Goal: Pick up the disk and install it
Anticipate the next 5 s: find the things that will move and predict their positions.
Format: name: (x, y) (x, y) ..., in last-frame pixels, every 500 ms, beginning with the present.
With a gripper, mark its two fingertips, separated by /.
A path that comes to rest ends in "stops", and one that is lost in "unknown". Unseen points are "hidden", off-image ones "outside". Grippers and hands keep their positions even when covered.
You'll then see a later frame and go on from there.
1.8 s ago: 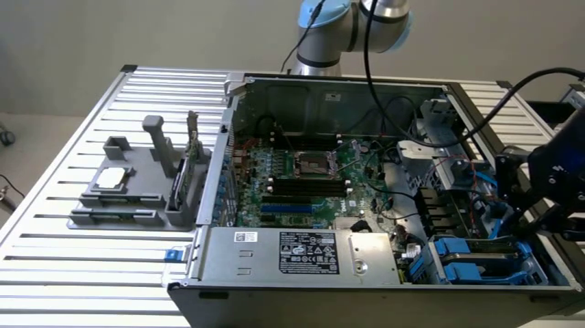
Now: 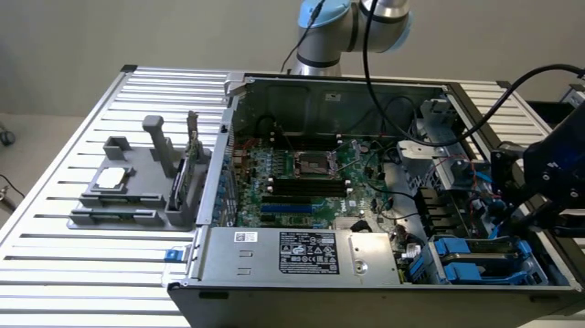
gripper: (505, 233)/(493, 224) (502, 231)/(494, 224) (500, 229)/(494, 224) (499, 226)/(494, 223) (497, 225)/(493, 222) (495, 224)/(491, 221) (497, 222)/(493, 218) (497, 222)/(493, 218) (493, 222)/(489, 218) (485, 222)/(481, 218) (480, 221)/(476, 217)

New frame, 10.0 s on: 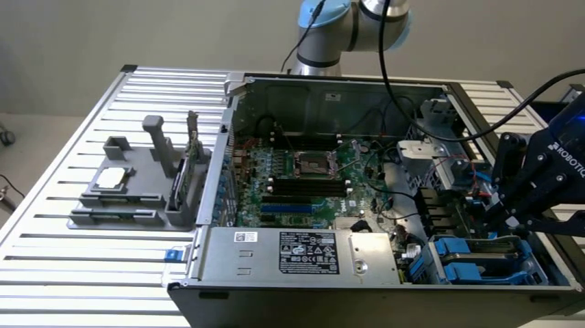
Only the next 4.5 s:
gripper: (486, 231)/(483, 227) (486, 231)/(484, 227) (488, 233)/(485, 228) (490, 235)/(488, 231) (494, 238)/(491, 234) stops

